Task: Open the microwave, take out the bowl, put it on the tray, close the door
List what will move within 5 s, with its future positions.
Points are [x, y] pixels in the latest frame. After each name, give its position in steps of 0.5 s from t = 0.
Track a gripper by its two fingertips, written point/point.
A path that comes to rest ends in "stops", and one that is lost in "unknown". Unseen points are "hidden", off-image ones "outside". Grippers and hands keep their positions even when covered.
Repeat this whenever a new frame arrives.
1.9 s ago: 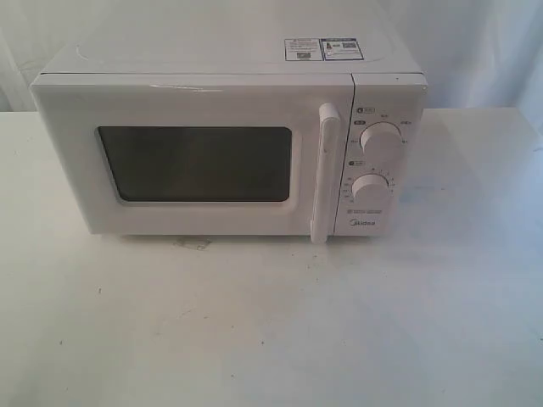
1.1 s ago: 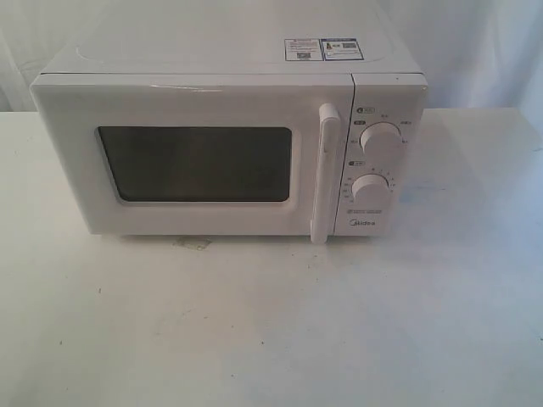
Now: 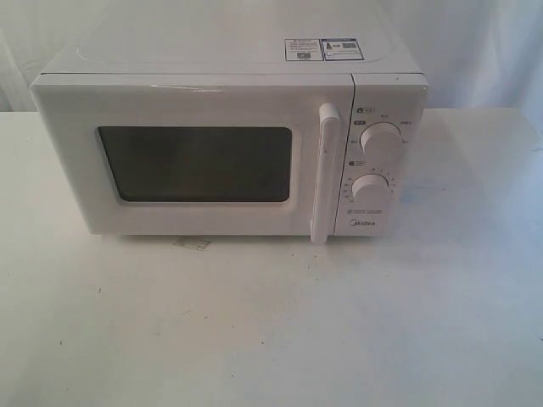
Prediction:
white microwave door: [197, 156] [197, 156] [197, 156] [197, 156] [197, 156] [197, 156] [196, 160] [195, 169] [194, 179] stops
robot's right gripper: outside outside [292, 201]/[292, 201] [349, 207]/[350, 206] [313, 215]/[348, 184] [311, 192]/[343, 157] [299, 176]/[326, 147] [304, 158]/[314, 149] [280, 214]/[283, 203] [281, 217]/[289, 202] [289, 235]/[300, 223]

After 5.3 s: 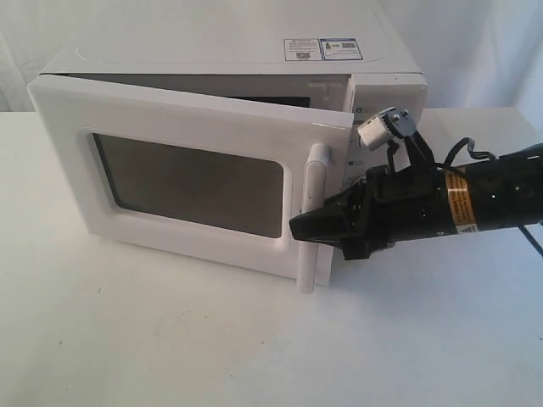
white microwave door: [193, 181] [191, 196] [160, 217] [49, 253] stops
robot's right gripper: [284, 240]/[295, 229] [279, 253]/[294, 240] [288, 381]/[296, 367] [293, 363]/[293, 363] [260, 313]/[260, 313] [224, 254]/[225, 253] [206, 189]/[211, 136] [200, 177]/[205, 130] [209, 179]/[215, 134] [216, 183]/[224, 141] [214, 178]/[222, 140]

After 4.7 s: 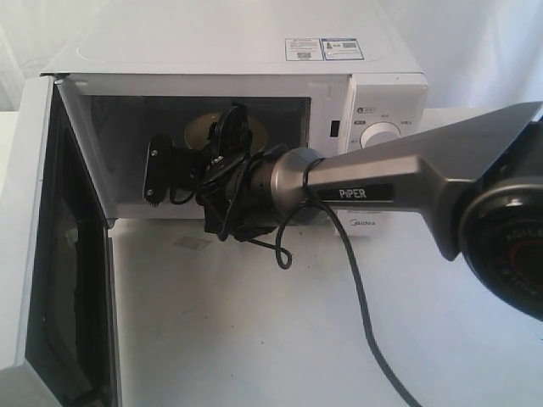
cream bowl: [226, 142] [226, 142] [226, 142] [236, 135] [232, 148] [230, 157] [307, 211] hidden [492, 305] [479, 303] [465, 302]
robot's right gripper: [214, 180]/[222, 138] [210, 181]/[218, 143] [212, 175]/[217, 154] [221, 166]/[221, 163] [215, 177]/[215, 175] [209, 196]/[210, 193] [257, 260]/[258, 258] [455, 289]/[458, 286] [456, 335]/[459, 332] [447, 330]/[450, 328] [443, 327]/[445, 324]

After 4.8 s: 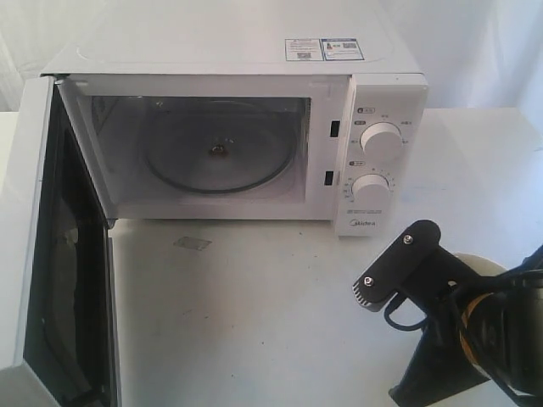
cream bowl: [468, 301] [461, 304] [454, 307] [452, 308] [458, 308] [463, 307] stops
robot's right gripper: [444, 330]/[446, 328] [438, 327]/[441, 324] [435, 334]/[437, 332] [428, 338]/[444, 319] [432, 343]/[440, 335] [482, 369]/[482, 369] [425, 363]/[425, 363] outside outside stops

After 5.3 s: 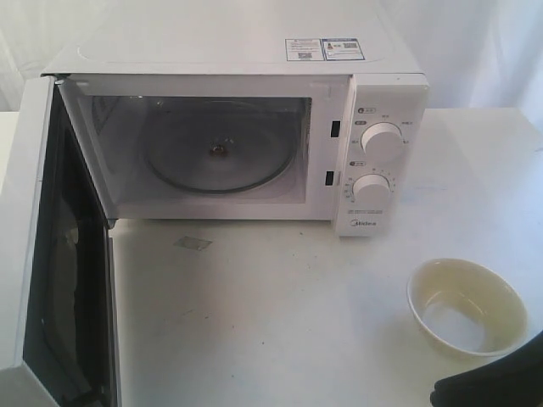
white microwave door: [53, 254] [53, 254] [108, 235] [192, 192] [197, 156] stops
robot's right gripper: outside outside outside [415, 350]/[415, 350] [242, 188]/[242, 188] [262, 122]/[262, 122] [255, 108]/[256, 107] [285, 129]/[286, 129] [377, 45]/[377, 45] outside outside

